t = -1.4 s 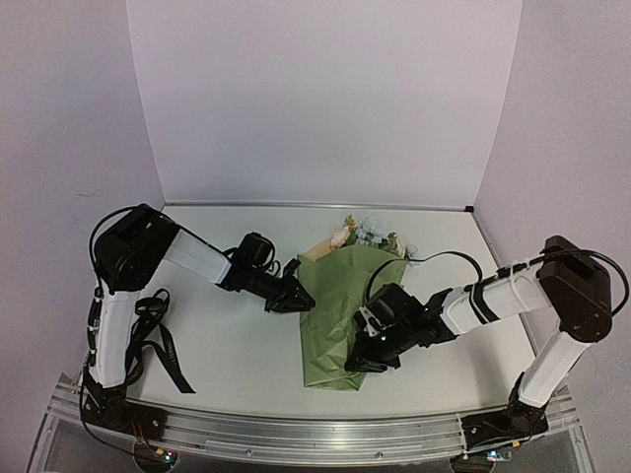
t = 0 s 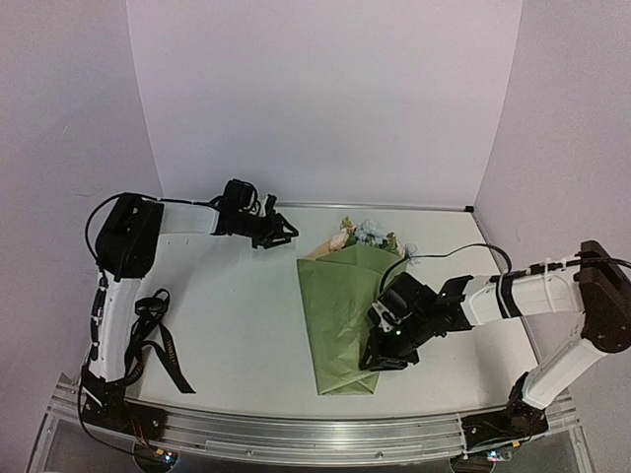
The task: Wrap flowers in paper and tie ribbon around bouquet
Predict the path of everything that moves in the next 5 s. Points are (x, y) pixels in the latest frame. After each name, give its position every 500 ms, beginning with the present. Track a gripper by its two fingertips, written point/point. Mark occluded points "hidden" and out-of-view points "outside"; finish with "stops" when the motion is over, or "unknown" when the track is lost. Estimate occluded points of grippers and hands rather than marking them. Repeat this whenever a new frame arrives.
black printed ribbon: (151, 339) (151, 339) (151, 339) (151, 339) (151, 339) (151, 339) (153, 342) (178, 340) (226, 316) (249, 311) (253, 312)
robot's left gripper: (291, 240)/(298, 234) (298, 276)/(305, 272) (303, 291)/(309, 288) (273, 283)/(284, 280) (181, 298)/(203, 285) (144, 329)/(163, 313) (163, 327)/(166, 325) (228, 288)/(229, 288) (315, 253)/(315, 252) (351, 245)/(351, 245) (359, 249)/(359, 249)
robot's right gripper: (362, 366)/(371, 367) (374, 348)/(385, 351) (376, 372)/(382, 373) (373, 361)/(384, 364) (383, 357)/(408, 359) (405, 350)/(439, 345) (417, 355)/(453, 346) (415, 350)/(450, 342) (378, 327)/(408, 318) (346, 284)/(377, 274) (340, 274)/(363, 267)

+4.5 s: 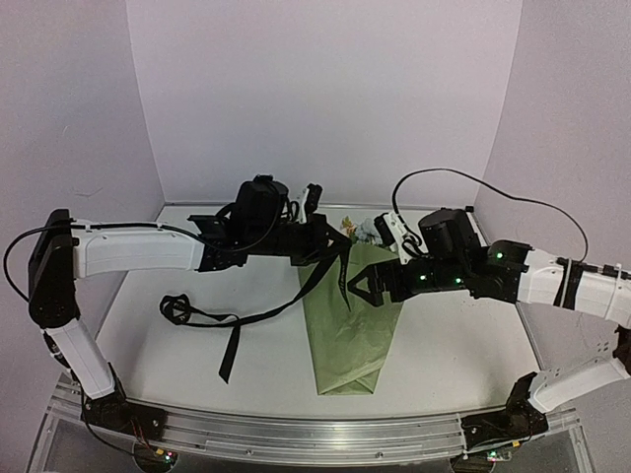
black printed ribbon: (248, 311) (252, 311) (259, 317) (273, 326) (276, 329) (283, 329) (294, 321) (309, 322) (317, 335) (318, 349) (320, 355)
robot's left gripper: (350, 244)/(350, 244) (359, 249)/(359, 249) (343, 255)/(356, 247) (227, 270)/(247, 261) (226, 313)/(246, 305) (233, 318)/(245, 310) (206, 277)/(206, 277) (98, 235)/(98, 234) (92, 275)/(92, 275) (102, 305)/(105, 299) (104, 308)/(113, 293)
robot's right gripper: (349, 286)/(379, 277) (339, 273)/(365, 266) (358, 271)/(358, 271) (385, 286)/(385, 286) (389, 303)/(389, 303) (395, 309)/(395, 309) (427, 303)/(427, 303) (505, 294)/(505, 294) (538, 308)/(538, 308) (543, 329)/(543, 329) (538, 334)/(544, 334)

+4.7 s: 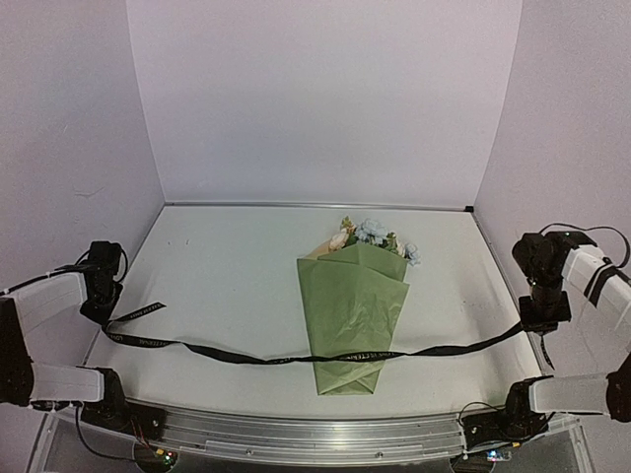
bouquet in green paper: (352, 305) (352, 305) (352, 305) (352, 305) (351, 304) (346, 298) (340, 288) (338, 281) (337, 281) (338, 282) (339, 288)
robot's left gripper: (100, 309)/(103, 303) (118, 294)/(133, 273) (202, 286)/(221, 275) (257, 319)/(274, 318) (283, 333)/(298, 336) (287, 345)/(302, 350) (286, 348)/(298, 354) (279, 345)/(291, 350) (277, 369)/(280, 371) (288, 357)/(289, 357) (284, 343)/(285, 343)
robot's right gripper: (542, 332)/(542, 332) (521, 339)/(553, 337) (451, 326)/(485, 333) (383, 321)/(415, 330) (365, 323)/(389, 335) (368, 325)/(375, 329) (358, 307)/(363, 310) (357, 298)/(360, 301) (355, 298)/(358, 301) (355, 294)/(357, 297) (359, 303)/(361, 306)

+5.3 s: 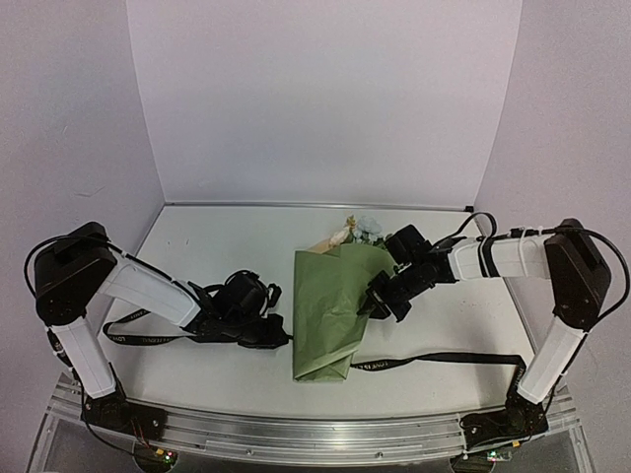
black printed ribbon: (321, 352) (321, 352) (321, 352) (321, 352) (321, 352) (321, 352) (321, 352) (321, 350) (324, 345) (328, 336) (330, 324)
robot's left gripper: (286, 341)/(286, 341) (281, 338)/(288, 338) (262, 328)/(277, 326) (186, 313)/(206, 302) (143, 346)/(161, 324) (165, 347)/(173, 328) (174, 333)/(176, 329) (171, 329)/(171, 328) (187, 292)/(187, 291) (208, 268)/(208, 268) (215, 270)/(215, 269)
robot's right gripper: (359, 313)/(361, 316) (359, 318)/(373, 332) (411, 338)/(435, 353) (454, 345)/(481, 361) (467, 352)/(492, 371) (469, 355)/(496, 375) (466, 343)/(491, 365) (474, 343)/(479, 347) (469, 338)/(469, 338) (480, 303)/(480, 303) (496, 298)/(496, 298)

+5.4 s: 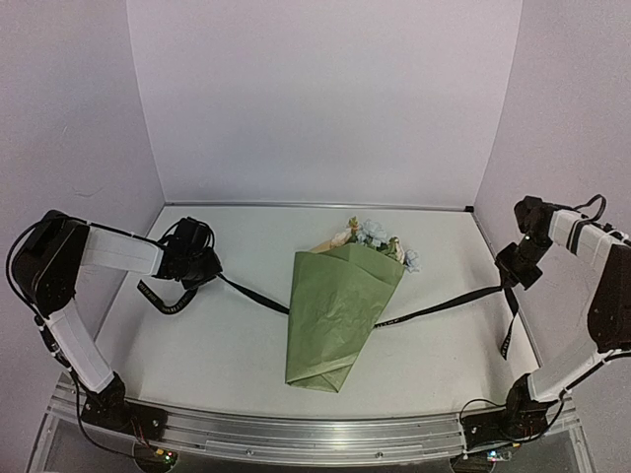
black printed ribbon: (331, 315) (353, 317) (374, 318) (392, 319) (389, 317) (389, 317) (389, 317) (394, 318) (398, 322) (389, 322) (381, 337)
robot's left gripper: (211, 271)/(212, 271) (215, 265)/(215, 265) (398, 298)/(399, 300) (355, 291)/(375, 310) (312, 264)/(340, 268) (324, 289)/(347, 293) (336, 297)/(342, 299) (352, 298)/(353, 299) (426, 329)/(434, 337) (344, 285)/(360, 291) (279, 308)/(294, 310)
robot's right gripper: (504, 286)/(504, 286) (494, 282)/(494, 282) (478, 295)/(478, 295) (469, 299)/(469, 299) (468, 300)/(468, 300) (467, 300)/(467, 300) (467, 300)/(467, 300) (468, 299)/(468, 299) (463, 263)/(463, 263) (428, 243)/(428, 243) (368, 297)/(378, 298)

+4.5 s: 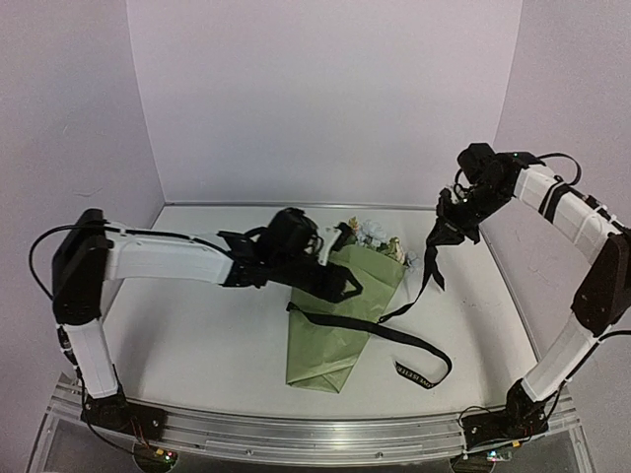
black printed ribbon: (387, 322) (381, 339) (379, 344) (379, 344) (381, 342) (385, 339) (386, 337) (385, 332) stops
robot's left gripper: (344, 285)/(360, 291) (279, 308)/(294, 310) (285, 301)/(298, 306) (271, 294)/(286, 300) (274, 292)/(292, 300) (274, 279)/(297, 280) (283, 284)/(303, 283) (286, 285)/(302, 283) (288, 295)/(304, 293) (286, 300)/(302, 298) (279, 292)/(298, 290)
robot's right gripper: (428, 243)/(428, 243) (368, 297)/(378, 298) (354, 318)/(373, 316) (333, 336)/(352, 332) (354, 341)/(354, 341) (394, 317)/(394, 317) (406, 311)/(406, 311) (390, 301)/(390, 301) (376, 300)/(376, 300) (376, 307)/(376, 307) (403, 296)/(403, 296)

